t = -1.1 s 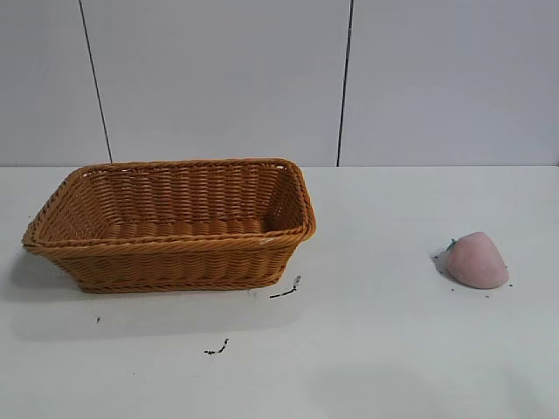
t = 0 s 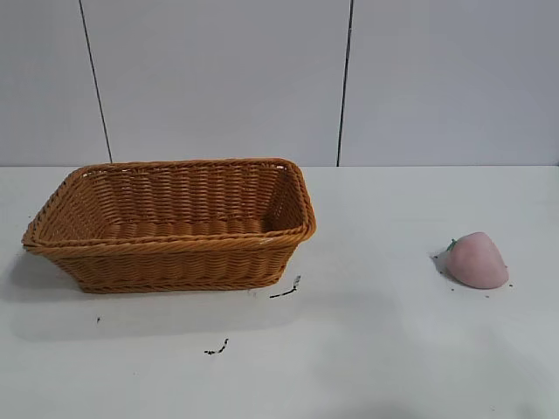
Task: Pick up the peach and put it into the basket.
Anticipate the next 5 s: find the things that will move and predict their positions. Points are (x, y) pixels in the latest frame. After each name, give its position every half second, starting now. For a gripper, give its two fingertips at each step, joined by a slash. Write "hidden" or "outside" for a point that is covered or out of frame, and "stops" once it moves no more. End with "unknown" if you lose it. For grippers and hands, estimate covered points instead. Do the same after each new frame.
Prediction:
pink peach: (477, 260) (477, 260) (477, 260) (477, 260) (480, 258) (479, 232) (440, 132) (265, 122) (217, 213) (216, 232) (216, 232)
black robot gripper: outside outside (495, 195)/(554, 191) (455, 257)/(539, 252) (465, 270)/(516, 262) (479, 240)/(495, 231) (439, 139)/(456, 130) (267, 130)/(280, 120) (215, 214)/(235, 200) (209, 201)/(280, 175) (297, 172)/(371, 156)

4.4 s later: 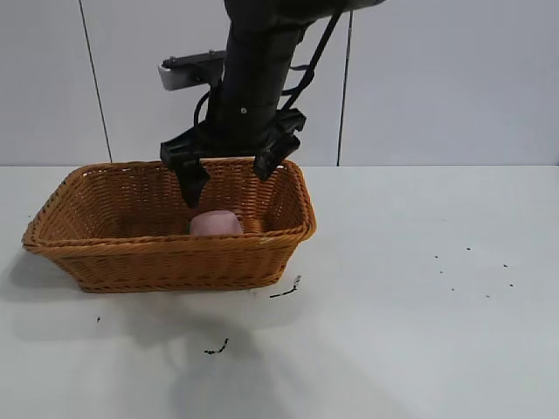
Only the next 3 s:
black robot gripper: (191, 207)/(262, 179) (279, 178)/(353, 160) (367, 149)/(444, 140) (455, 121)/(535, 121) outside outside outside

